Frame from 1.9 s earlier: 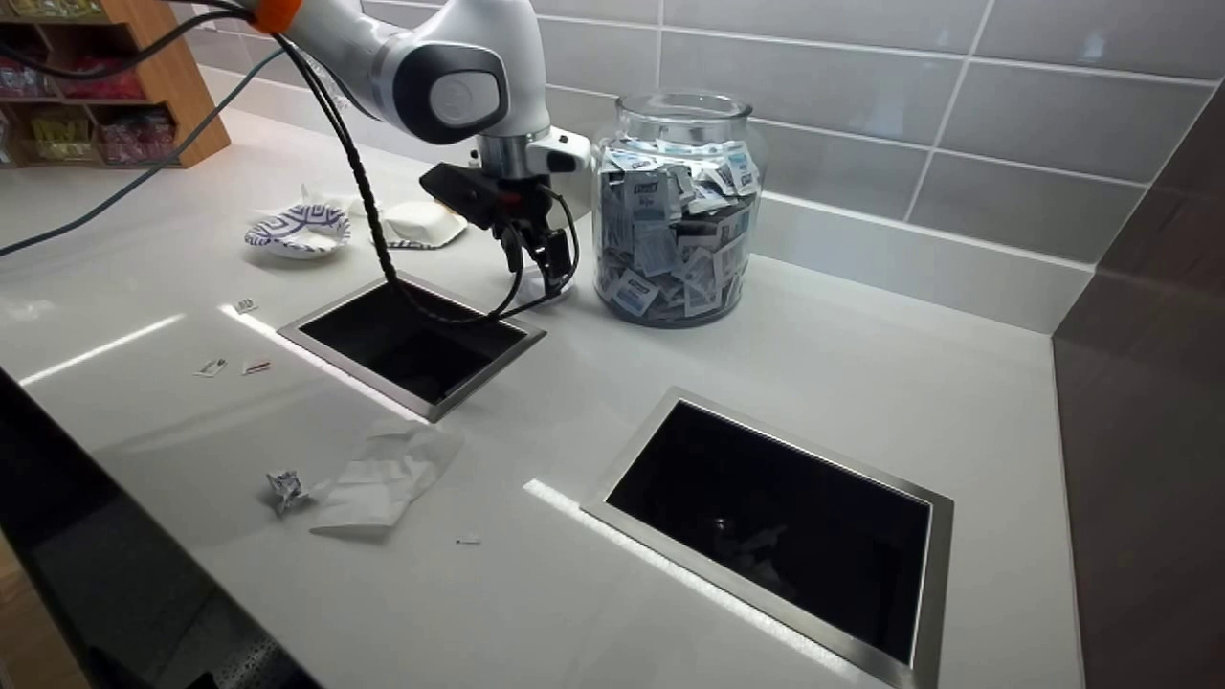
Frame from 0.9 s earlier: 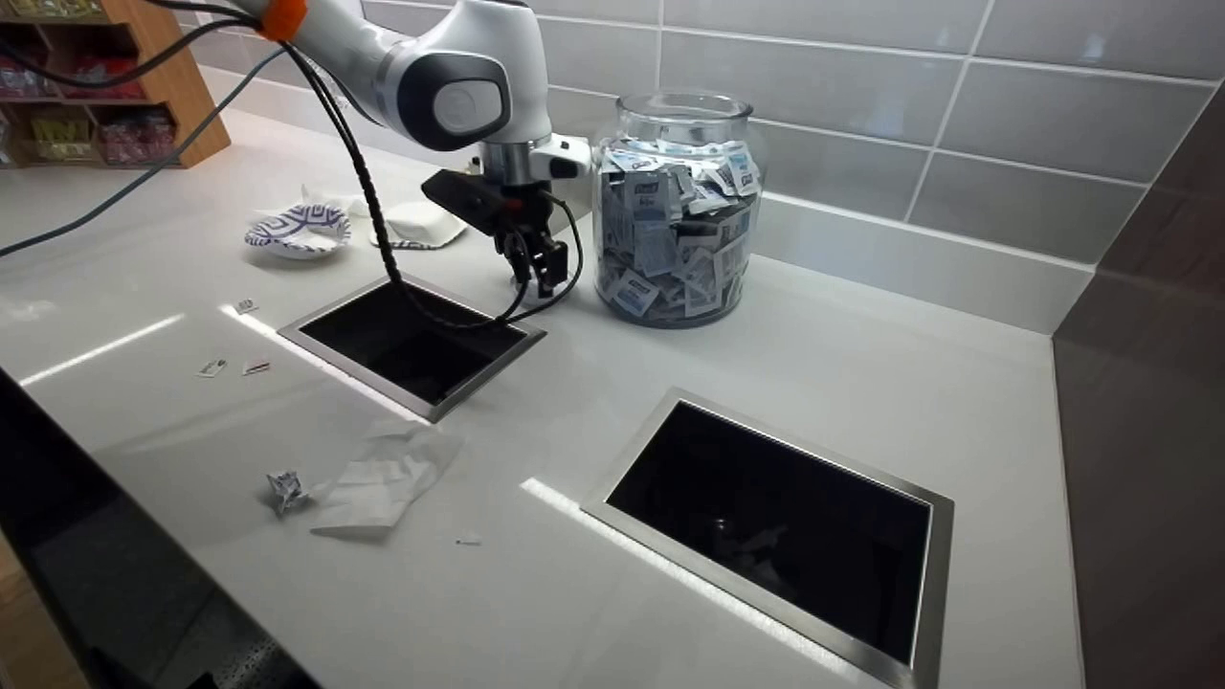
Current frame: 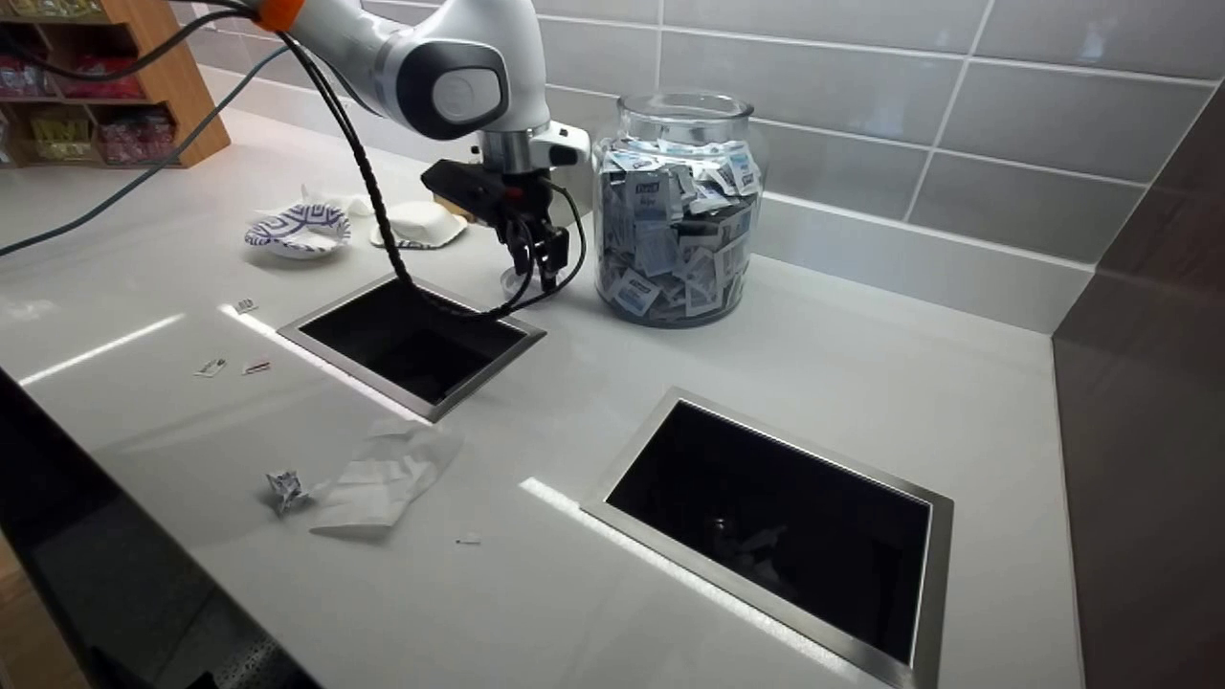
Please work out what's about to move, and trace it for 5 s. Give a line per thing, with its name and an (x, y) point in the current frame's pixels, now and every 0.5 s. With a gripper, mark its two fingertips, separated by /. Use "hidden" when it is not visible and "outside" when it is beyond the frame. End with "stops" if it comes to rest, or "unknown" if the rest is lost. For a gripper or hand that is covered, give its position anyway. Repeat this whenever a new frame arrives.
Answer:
white plastic cup lid: (530, 283) (532, 283) (532, 283) (530, 285) (527, 278) (524, 270) (521, 264) stops
gripper: (549, 290)/(526, 277) (558, 269)/(519, 248) (558, 289)/(521, 267) (556, 301)/(519, 279) (550, 299)/(525, 285) (534, 281)/(528, 278) stops

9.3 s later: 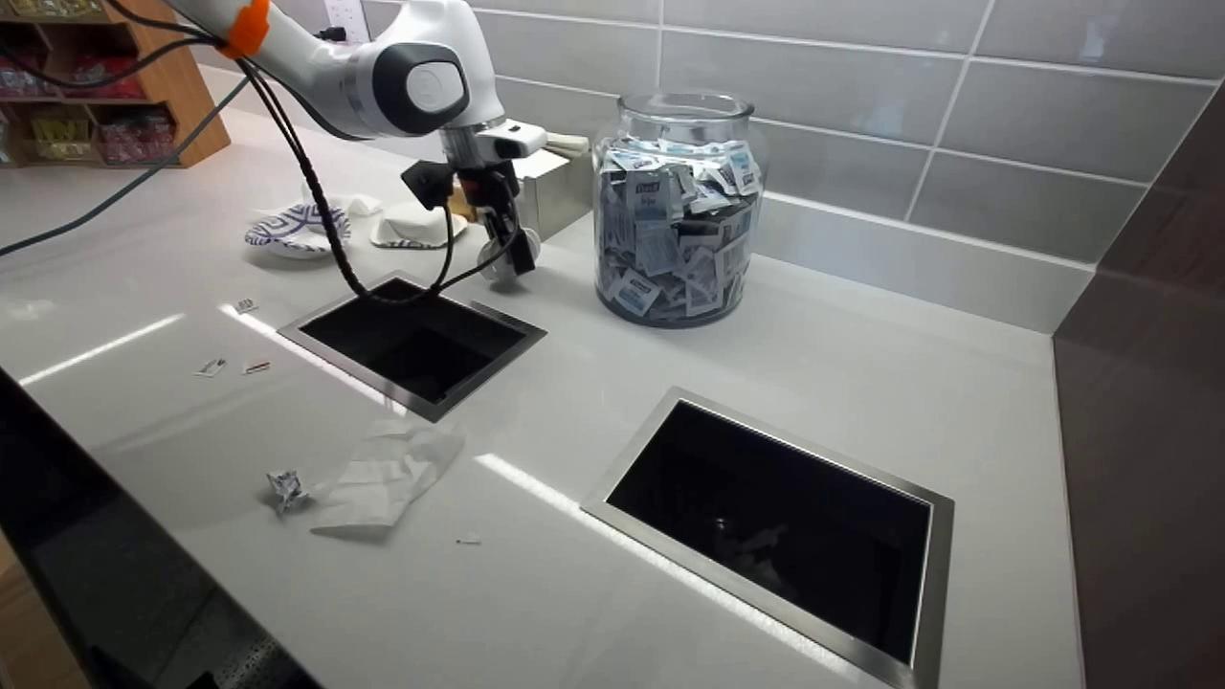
gripper: (520, 281)/(520, 281) (522, 285)/(521, 284) (522, 285)/(522, 285) (525, 288)/(524, 287) (531, 297)/(531, 297) (533, 299)/(533, 299) (529, 287)/(529, 287) (527, 274)/(519, 267) (529, 267)/(510, 250) (526, 248)/(506, 230) (521, 222)/(500, 203)

